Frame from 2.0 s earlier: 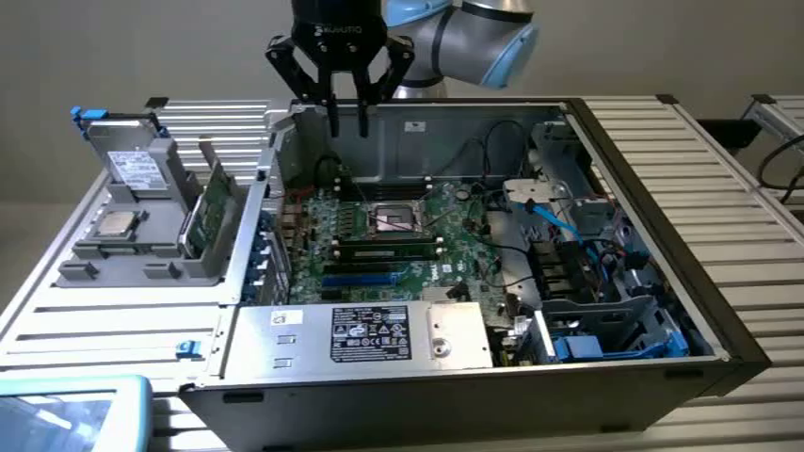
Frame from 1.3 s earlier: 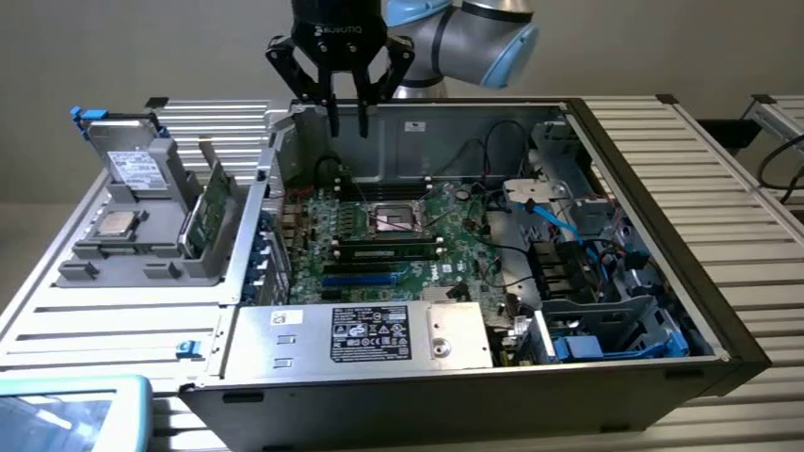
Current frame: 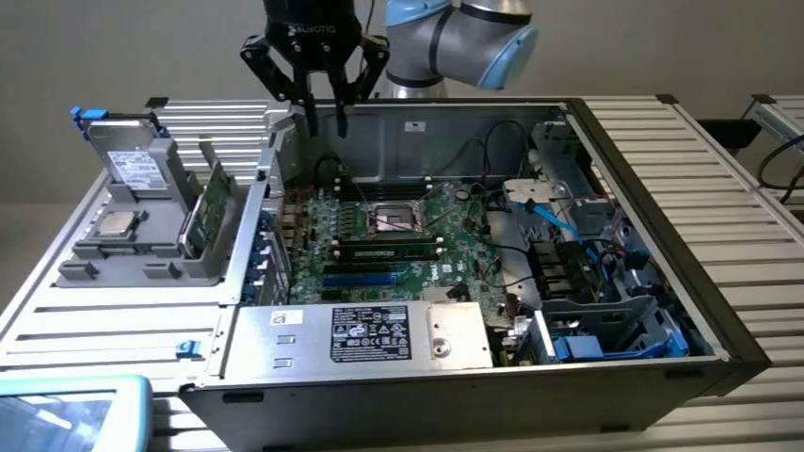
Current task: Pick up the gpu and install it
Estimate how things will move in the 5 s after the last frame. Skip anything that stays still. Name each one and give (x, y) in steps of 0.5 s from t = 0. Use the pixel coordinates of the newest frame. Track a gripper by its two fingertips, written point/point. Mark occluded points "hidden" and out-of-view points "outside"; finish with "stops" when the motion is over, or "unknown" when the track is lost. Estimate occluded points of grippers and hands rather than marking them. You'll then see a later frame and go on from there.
gripper: (342, 131)/(315, 131) (321, 131)/(295, 131) (300, 131)/(274, 131) (279, 131)/(253, 131) (259, 131)/(233, 131) (239, 130)/(214, 130) (219, 129)/(194, 129) (200, 128)/(175, 128) (181, 127)/(156, 127) (166, 127)/(141, 126) (166, 127)/(140, 126)

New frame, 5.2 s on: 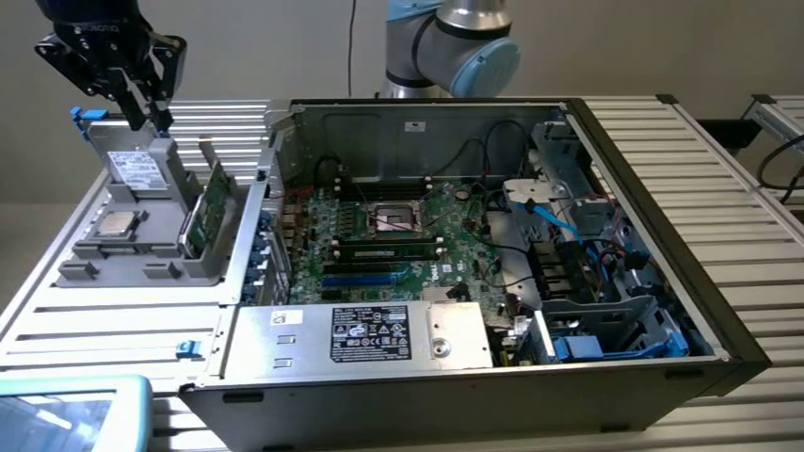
gripper: (165, 127)/(140, 126) (165, 127)/(140, 126) (166, 129)/(141, 129) (167, 136)/(142, 135) (168, 143)/(144, 142) (171, 149)/(147, 148) (174, 155)/(150, 154) (176, 161)/(153, 160) (179, 167)/(156, 166) (182, 172)/(159, 172) (185, 178)/(160, 177)

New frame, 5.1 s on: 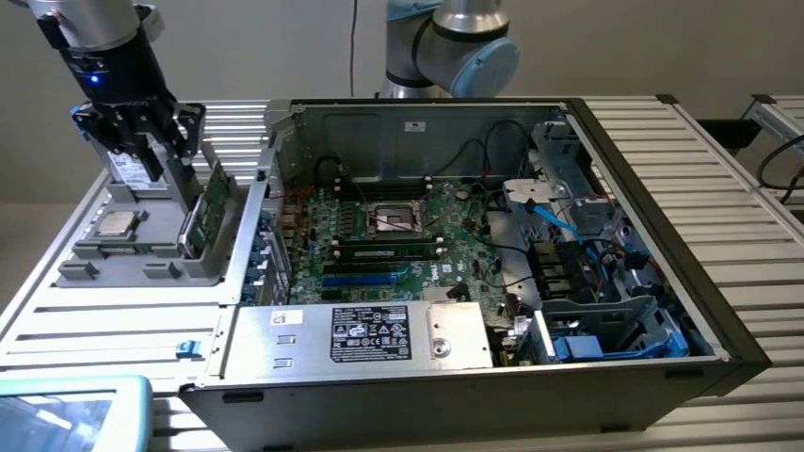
gripper: (188, 179)/(159, 178) (190, 184)/(162, 184) (201, 189)/(173, 189) (204, 194)/(176, 193) (206, 199)/(178, 198) (207, 203)/(179, 203) (207, 208)/(180, 207) (208, 210)/(182, 210) (207, 211)/(183, 210) stops

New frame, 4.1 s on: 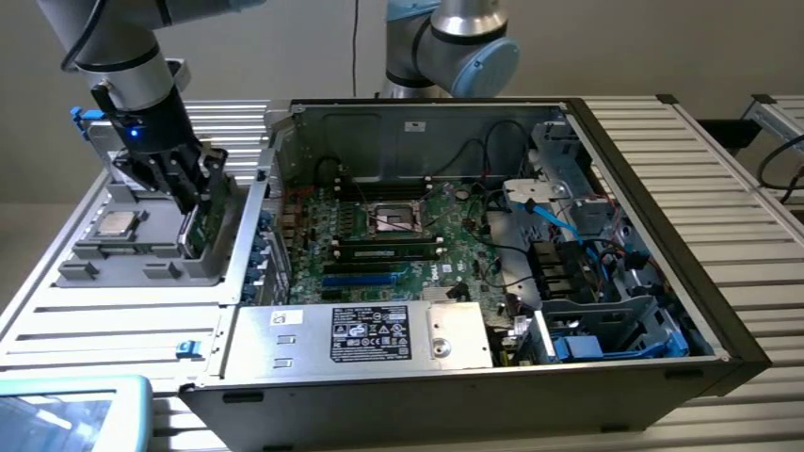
green graphics card: (206, 212) (203, 211) (201, 209) (196, 201) (190, 190) (183, 177) (177, 163) (170, 147) (164, 131) (156, 115) (147, 97)
gripper: (206, 211)/(185, 210) (202, 211)/(189, 211) (201, 208)/(188, 208) (195, 196)/(182, 196) (190, 183)/(176, 183) (184, 169)/(170, 169) (178, 155)/(163, 155) (171, 139)/(156, 139) (164, 123)/(148, 122) (156, 105)/(140, 104) (147, 86)/(131, 85)

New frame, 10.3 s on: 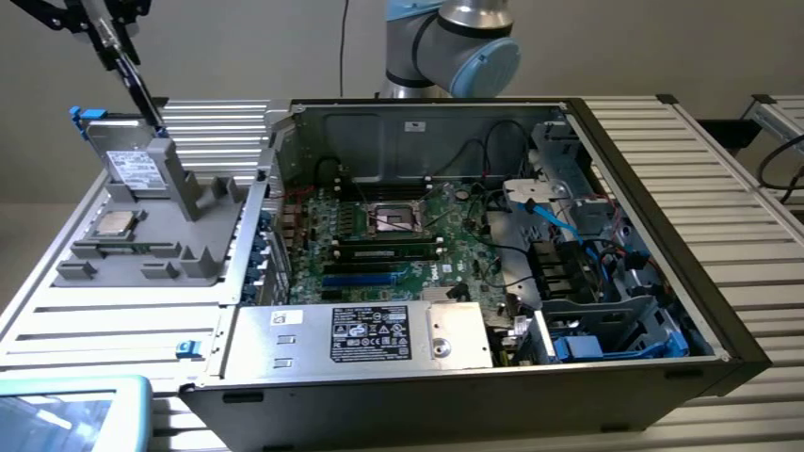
green graphics card: (128, 75) (127, 75) (126, 75) (124, 75) (122, 75) (120, 75) (118, 75) (115, 75) (112, 74) stops

